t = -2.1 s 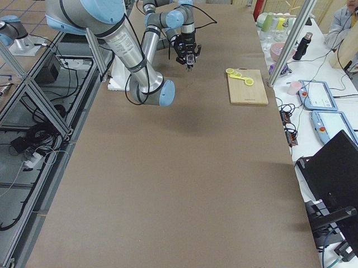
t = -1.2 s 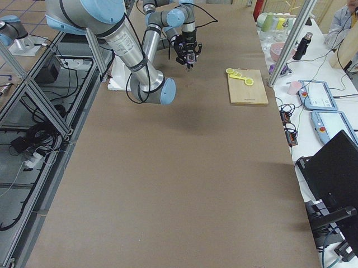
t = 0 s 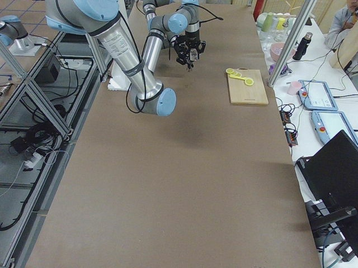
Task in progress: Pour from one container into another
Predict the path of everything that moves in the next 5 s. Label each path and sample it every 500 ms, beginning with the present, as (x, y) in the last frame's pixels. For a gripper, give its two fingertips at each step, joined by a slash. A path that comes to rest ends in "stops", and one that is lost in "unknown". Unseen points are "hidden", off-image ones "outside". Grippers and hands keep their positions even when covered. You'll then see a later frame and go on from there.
small clear glass cup: (194, 55) (198, 59) (201, 65) (205, 73) (209, 86) (214, 99) hidden hidden hidden hidden hidden
steel double-cone jigger: (189, 65) (190, 64) hidden hidden hidden (195, 57) (198, 54) (202, 49) (205, 42) (207, 35) (205, 32)
robot's left gripper: (193, 68)/(190, 69) (193, 67)/(191, 68) (195, 63)/(193, 64) (195, 62)/(192, 63) (196, 62)/(193, 63) (197, 61)/(195, 62) (201, 59)/(198, 60) (207, 49)/(205, 51) (211, 42)/(209, 43) (210, 36)/(208, 38) (206, 33)/(204, 35)
robot's right gripper: (190, 60)/(198, 59) (195, 64)/(203, 64) (199, 70)/(207, 70) (202, 81)/(211, 82) (207, 93)/(216, 94) (211, 102)/(219, 104) (216, 107)/(225, 110) (215, 115)/(223, 118) (210, 120)/(217, 123) (207, 125)/(214, 129) (205, 129)/(212, 133)

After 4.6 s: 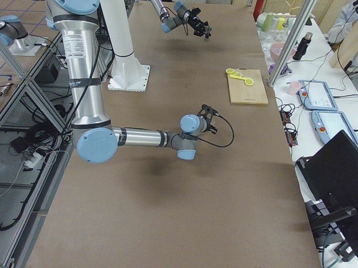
steel double-cone jigger: (208, 33) (205, 32) (202, 30) (200, 29) (200, 28) (199, 28) (200, 27) (201, 26) (201, 27) stops
robot's left gripper: (209, 36)/(207, 37) (205, 33)/(203, 34) (203, 32)/(201, 34) (205, 30)/(204, 32) (202, 31)/(202, 32) (201, 31)/(201, 32) (202, 30)/(202, 31) stops
robot's right gripper: (207, 126)/(213, 130) (205, 129)/(211, 133) (203, 131)/(210, 135) (202, 132)/(209, 136) (202, 133)/(208, 137) (201, 133)/(208, 137) (201, 133)/(208, 137) (201, 133)/(208, 137) (200, 132)/(209, 137) (199, 129)/(210, 135) (202, 123)/(214, 130)

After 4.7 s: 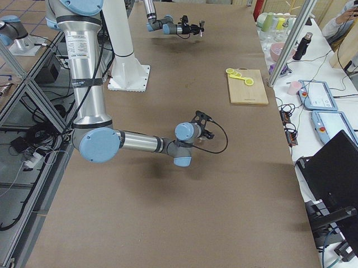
robot's left gripper: (203, 30)/(204, 31) (203, 30)/(204, 31) (204, 31)/(204, 33) (204, 32)/(204, 34) (204, 32)/(204, 33) (203, 31)/(204, 34) (201, 30)/(203, 36) (201, 29)/(203, 35) (199, 30)/(200, 36) (197, 29)/(198, 35) (195, 26)/(196, 32)
robot's right gripper: (199, 127)/(211, 134) (204, 120)/(217, 127) (213, 117)/(226, 125) (217, 126)/(229, 136) (223, 146)/(231, 158) (221, 158)/(221, 174) (214, 165)/(204, 181) (208, 170)/(199, 187) (202, 170)/(201, 190) (198, 177)/(196, 196) (197, 178)/(195, 197)

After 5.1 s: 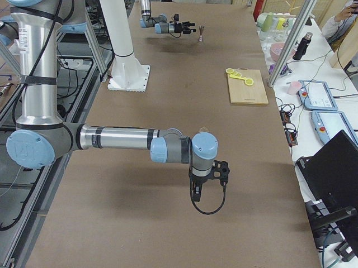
robot's left gripper: (195, 25)/(196, 31) (195, 20)/(195, 25) (198, 19)/(199, 25) (214, 18)/(213, 26) (220, 25)/(218, 33) (218, 25)/(216, 32) (215, 19)/(214, 25) (215, 6)/(214, 11) (202, 1)/(199, 5) outside/(197, 3) outside

